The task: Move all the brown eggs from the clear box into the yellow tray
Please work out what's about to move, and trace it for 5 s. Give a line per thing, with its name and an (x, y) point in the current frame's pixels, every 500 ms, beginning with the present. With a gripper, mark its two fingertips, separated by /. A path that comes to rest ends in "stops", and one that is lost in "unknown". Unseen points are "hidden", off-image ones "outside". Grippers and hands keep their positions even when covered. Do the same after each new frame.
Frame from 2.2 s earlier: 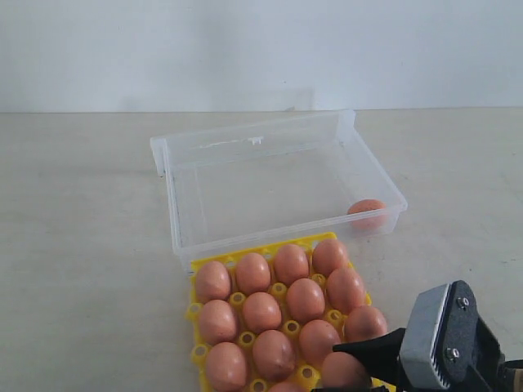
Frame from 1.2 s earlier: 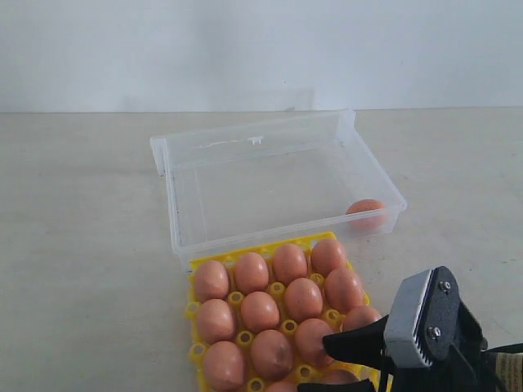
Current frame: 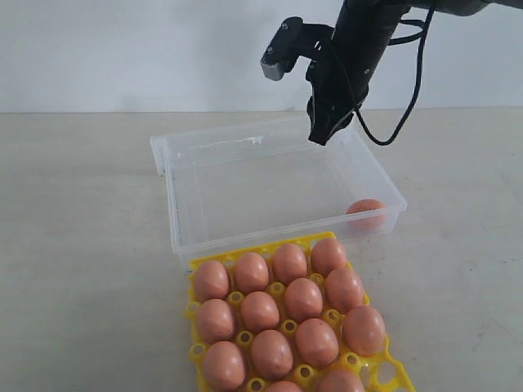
brown egg: (366, 214) (366, 214) (366, 214) (366, 214) hidden hidden hidden hidden (376, 326) (389, 363) (391, 383)
clear plastic box: (275, 185) (275, 185) (275, 185) (275, 185) (278, 186) (283, 187) (288, 188) stops
robot's right gripper: (315, 137)/(321, 123) (321, 160)/(323, 126) (368, 189)/(363, 155) (358, 199)/(356, 167) (366, 230)/(362, 199) (374, 228)/(374, 206) (309, 54)/(337, 47) (372, 112)/(407, 109) (349, 339)/(379, 317) (363, 380)/(394, 358) outside/(398, 379)

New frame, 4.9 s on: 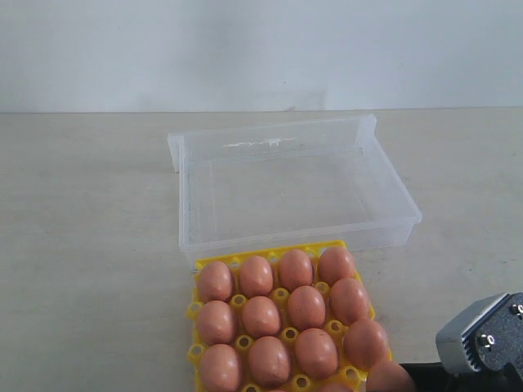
robot's right gripper: outside/(398, 379) outside/(398, 381) outside/(400, 377) (333, 307)/(368, 279) outside outside outside outside outside outside outside

